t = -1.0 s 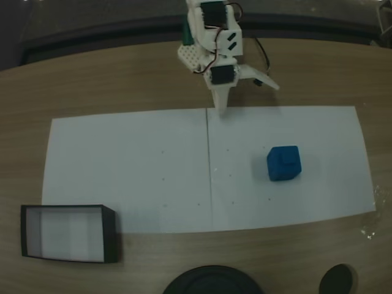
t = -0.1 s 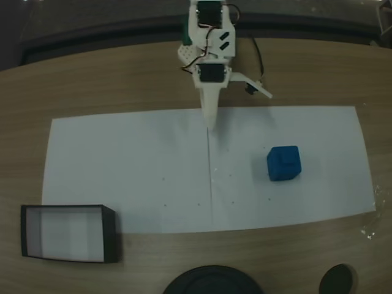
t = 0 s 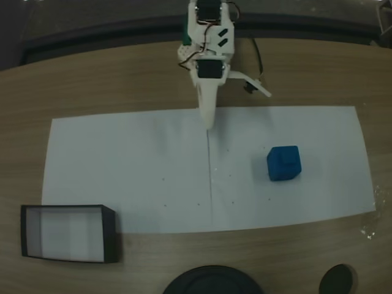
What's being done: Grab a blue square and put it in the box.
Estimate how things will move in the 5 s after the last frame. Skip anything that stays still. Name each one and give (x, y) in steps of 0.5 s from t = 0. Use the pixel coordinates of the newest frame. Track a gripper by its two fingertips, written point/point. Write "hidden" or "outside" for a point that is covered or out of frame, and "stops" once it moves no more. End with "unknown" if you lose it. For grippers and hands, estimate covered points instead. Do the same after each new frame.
blue block: (284, 163) (284, 163) (284, 163) (284, 163) (284, 163) (284, 163) (283, 161) (235, 165) (113, 190) (73, 223) (79, 231)
white robot gripper: (209, 129)/(206, 126) (248, 106)/(234, 100) (287, 141)/(261, 115) (298, 170)/(272, 135) (301, 175)/(275, 140) (298, 178)/(273, 143) (292, 177)/(273, 147) (237, 179)/(230, 158) (102, 206)/(108, 187) (62, 234)/(70, 217) (69, 241)/(76, 223)

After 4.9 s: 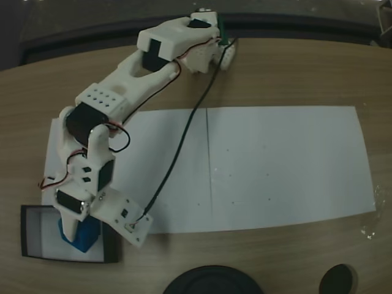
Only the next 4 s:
blue block: (80, 231) (75, 230) (53, 233) (60, 234) stops
white robot gripper: (70, 241)/(77, 223) (63, 243)/(73, 222) (62, 233)/(71, 216) (120, 176)/(125, 166) (191, 95)/(192, 92) (210, 81)/(209, 78) (211, 95)/(210, 92) (210, 115)/(209, 112) (210, 132)/(209, 129)

